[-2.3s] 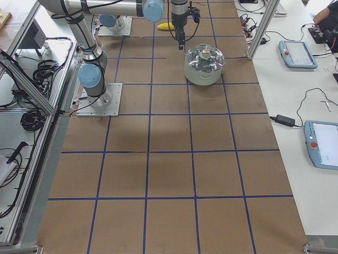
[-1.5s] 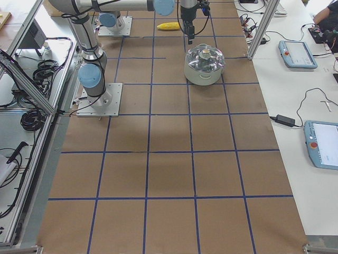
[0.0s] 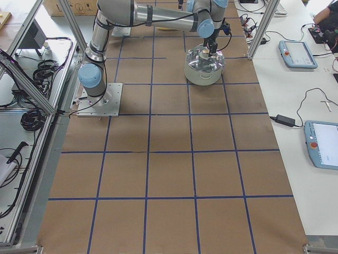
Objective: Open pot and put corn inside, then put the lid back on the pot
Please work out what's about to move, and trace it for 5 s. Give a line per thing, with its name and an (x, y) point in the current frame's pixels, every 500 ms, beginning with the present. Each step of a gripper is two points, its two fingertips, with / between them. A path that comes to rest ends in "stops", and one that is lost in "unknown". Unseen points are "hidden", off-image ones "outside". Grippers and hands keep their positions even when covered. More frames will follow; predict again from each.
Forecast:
glass pot lid: (204, 58) (204, 58) (202, 54) (198, 49) (189, 48) (180, 50) (176, 52) (173, 54) stops
yellow corn cob: (168, 26) (168, 26) (168, 26) (168, 26) (173, 24) (181, 24) (191, 33) (201, 43) (203, 51) (203, 60) (205, 66)
left gripper: (211, 56)/(210, 51) (208, 56)/(207, 52) (204, 52)/(204, 49) (200, 45)/(200, 43) (191, 45)/(191, 42) (182, 47)/(182, 43) (178, 49)/(178, 45) (174, 50)/(174, 47) stops
right gripper: (180, 9)/(180, 6) (175, 15)/(175, 12) (173, 21)/(173, 17) (172, 27)/(172, 23) (176, 26)/(176, 22) (183, 26)/(183, 23) (193, 36)/(193, 32) (202, 45)/(202, 41) (205, 49)/(205, 45) (207, 52)/(207, 47) (205, 40)/(206, 36)

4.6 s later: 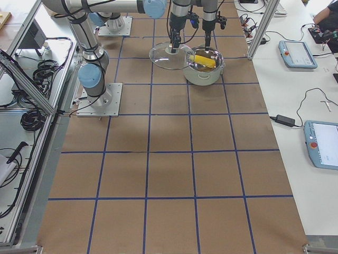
glass pot lid: (172, 56) (174, 54) (186, 52) (199, 50) (204, 51) (204, 53) (204, 55) stops
yellow corn cob: (203, 61) (205, 67) stops
left gripper: (173, 52)/(173, 49) (175, 51)/(175, 48) (188, 49)/(188, 46) (202, 47)/(201, 44) (206, 48)/(206, 45) (207, 51)/(206, 48) (207, 53)/(206, 50) (207, 54)/(206, 51) (207, 55)/(207, 52) (208, 54)/(207, 50) (208, 51)/(207, 47)
right gripper: (207, 52)/(207, 48) (205, 38)/(206, 35) outside outside outside outside outside outside outside outside outside

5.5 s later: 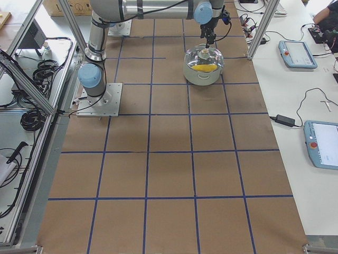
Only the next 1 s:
left gripper: (208, 48)/(207, 44) (193, 48)/(192, 44) (178, 48)/(178, 44)

